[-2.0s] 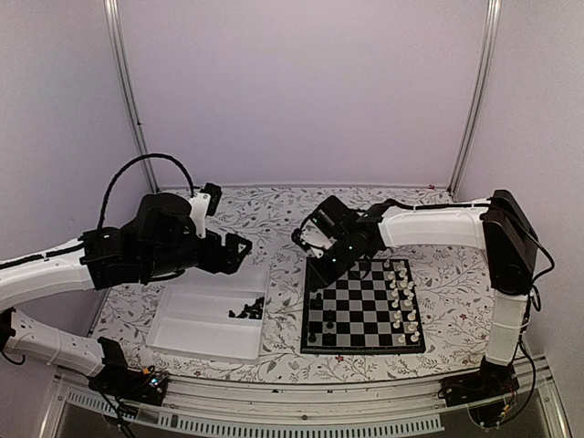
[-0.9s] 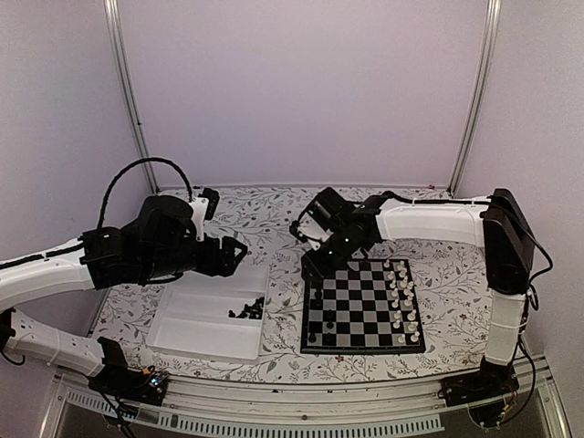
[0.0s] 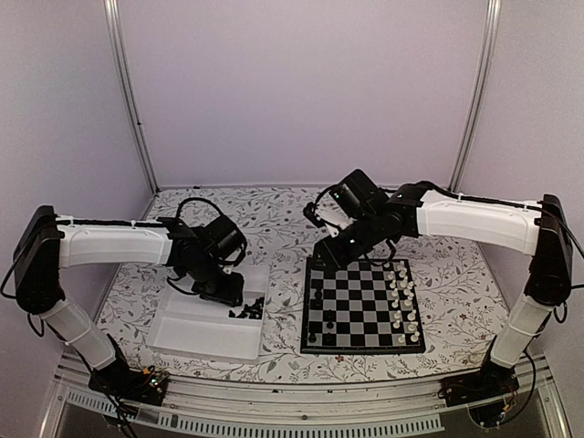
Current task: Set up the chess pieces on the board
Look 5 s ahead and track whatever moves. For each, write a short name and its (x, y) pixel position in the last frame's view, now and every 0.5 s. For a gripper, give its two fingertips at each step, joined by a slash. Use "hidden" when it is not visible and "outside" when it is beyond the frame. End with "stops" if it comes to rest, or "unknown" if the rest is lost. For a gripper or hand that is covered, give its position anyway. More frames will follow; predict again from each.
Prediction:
black pawn: (232, 314) (234, 307) (237, 299) (261, 293) (320, 290) (331, 294) (331, 303) stops
robot's left gripper: (225, 299)/(240, 303) (226, 310)/(236, 313) (235, 308)/(238, 309) (254, 268)/(255, 268) (323, 285)/(324, 286) (333, 291)/(334, 292) (331, 298)/(332, 299) (330, 302)/(332, 303) (330, 300)/(335, 303) (328, 275)/(336, 280) (232, 289)/(241, 293)
robot's right gripper: (311, 267)/(324, 260) (315, 270)/(328, 263) (315, 269)/(327, 262) (325, 264)/(337, 257) (367, 260)/(380, 257) (373, 265)/(386, 262) (375, 269)/(389, 266) (374, 270)/(388, 267) (373, 270)/(386, 267) (370, 266)/(384, 263) (366, 268)/(379, 265)

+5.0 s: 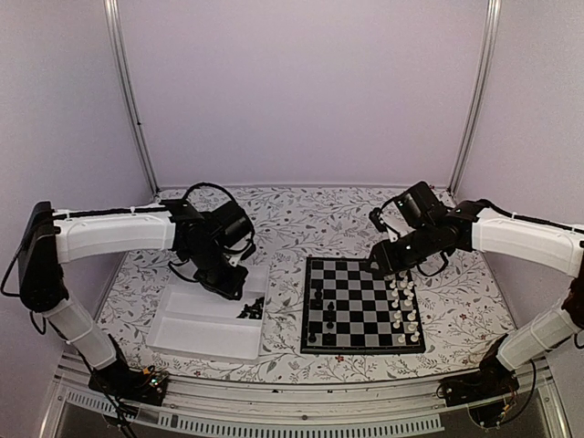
black pawn: (246, 308) (246, 308) (247, 308) (255, 293) (288, 271) (326, 279) (331, 290) (330, 294) stops
robot's left gripper: (231, 293)/(240, 297) (241, 301)/(249, 304) (244, 304)/(250, 306) (248, 291)/(250, 292) (297, 255)/(299, 256) (330, 281)/(331, 282) (332, 289)/(334, 290) (332, 290)/(334, 292) (330, 289)/(334, 292) (335, 285)/(340, 288) (285, 255)/(291, 258)
robot's right gripper: (366, 269)/(379, 266) (362, 265)/(375, 262) (363, 265)/(376, 263) (363, 267)/(376, 264) (365, 270)/(378, 267) (375, 274)/(388, 272) (379, 278)/(392, 276) (379, 278)/(392, 276) (379, 278)/(392, 276) (378, 279)/(391, 277) (373, 273)/(386, 271)

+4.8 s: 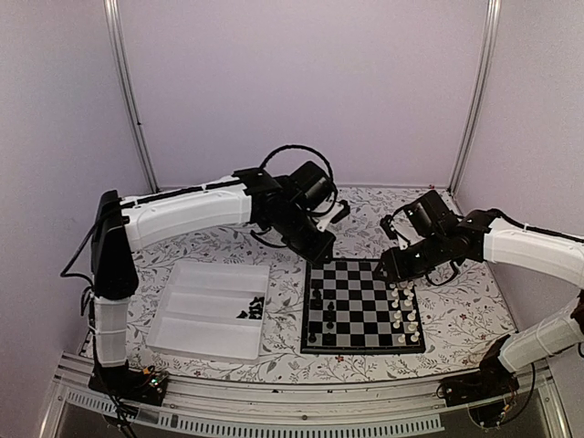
black chess piece: (252, 312) (252, 312) (252, 312) (252, 312) (251, 312) (249, 309) (265, 296) (302, 300) (314, 317) (313, 322) (315, 324)
robot's left gripper: (323, 257)/(328, 260) (236, 287)/(244, 291) (249, 303)/(256, 306) (251, 308)/(256, 310) (250, 311)/(254, 313) (250, 312)/(251, 312) (254, 286)/(255, 287) (307, 305)/(308, 306) (316, 315)/(316, 316) (314, 319)/(314, 320) (317, 320)/(318, 321)

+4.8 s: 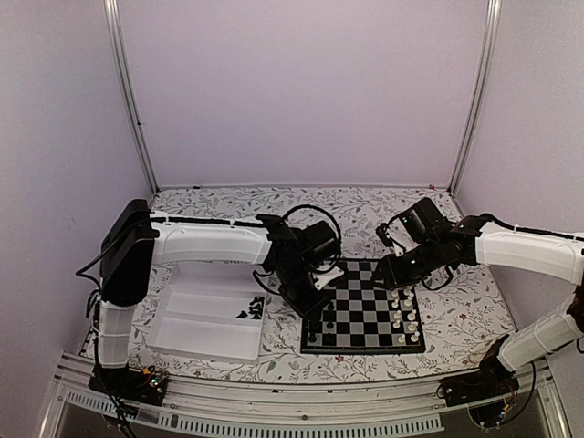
black chess piece: (242, 316) (242, 316) (242, 316) (241, 317) (241, 315) (244, 297) (262, 256) (265, 253) (267, 251) (247, 260) (191, 284)
black pawn: (245, 314) (245, 314) (245, 314) (245, 315) (245, 314) (247, 297) (265, 256) (269, 253) (270, 251) (274, 251) (284, 255)
robot's left gripper: (316, 320)/(317, 321) (314, 312)/(320, 317) (244, 289)/(253, 294) (233, 310)/(243, 314) (240, 316)/(246, 319) (246, 289)/(250, 291) (263, 249)/(268, 247) (267, 248)/(272, 245) (267, 245)/(272, 242) (258, 244)/(263, 240) (236, 278)/(241, 275)
robot's right gripper: (371, 283)/(384, 280) (370, 281)/(383, 279) (366, 281)/(380, 278) (366, 281)/(379, 279) (369, 283)/(382, 282) (367, 279)/(380, 277) (324, 252)/(336, 251) (259, 258)/(272, 254) (264, 257)/(270, 254) (275, 261)/(278, 259) (285, 265)/(288, 263)

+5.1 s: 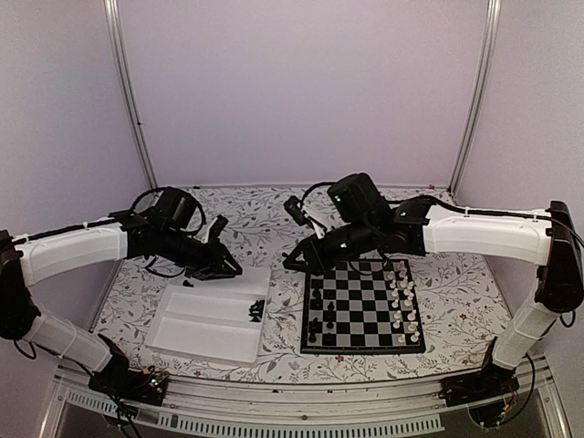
black pawn: (286, 255) (288, 254) (291, 253) (295, 252) (300, 248) (316, 250) (327, 266) (330, 277) (329, 281) stops
robot's left gripper: (235, 274)/(242, 271) (262, 236)/(268, 233) (284, 249)/(289, 248) (293, 250)/(295, 249) (297, 250)/(298, 250) (319, 243)/(320, 243) (331, 262)/(333, 263) (331, 273)/(333, 274) (330, 278)/(333, 279) (330, 275)/(337, 278) (251, 219)/(262, 222)
robot's right gripper: (285, 265)/(289, 263) (288, 263)/(291, 261) (289, 262)/(292, 260) (291, 261)/(294, 259) (293, 262)/(298, 260) (327, 274)/(343, 266) (366, 277)/(384, 273) (372, 280)/(389, 276) (373, 284)/(391, 280) (376, 289)/(394, 285) (370, 290)/(388, 285)

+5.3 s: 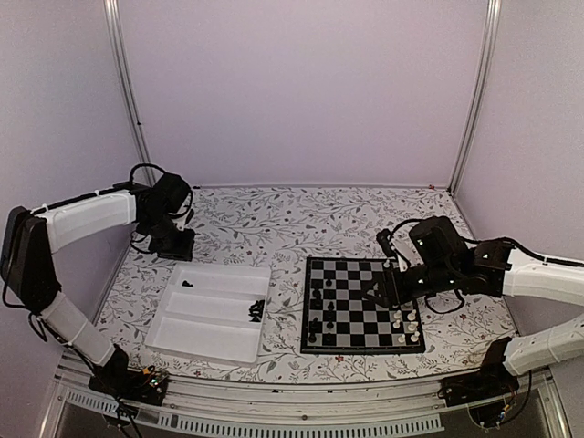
black chess piece: (187, 284) (187, 284) (186, 283) (188, 283) (196, 281) (202, 277) (210, 277) (223, 279) (232, 278) (257, 264) (295, 243)
robot's left gripper: (181, 258)/(191, 259) (179, 272)/(188, 273) (181, 280)/(188, 281) (186, 284)/(188, 284) (196, 272)/(197, 272) (203, 272)/(204, 272) (210, 269)/(211, 268) (224, 273)/(225, 273) (234, 274)/(235, 273) (232, 270)/(240, 266) (227, 241)/(237, 239)
robot's right gripper: (362, 294)/(380, 289) (358, 294)/(375, 290) (358, 293)/(376, 289) (359, 292)/(376, 288) (357, 296)/(374, 293) (335, 283)/(352, 280) (246, 276)/(260, 278) (233, 278)/(246, 282) (231, 276)/(239, 280) (242, 277)/(243, 278) (294, 244)/(296, 244)

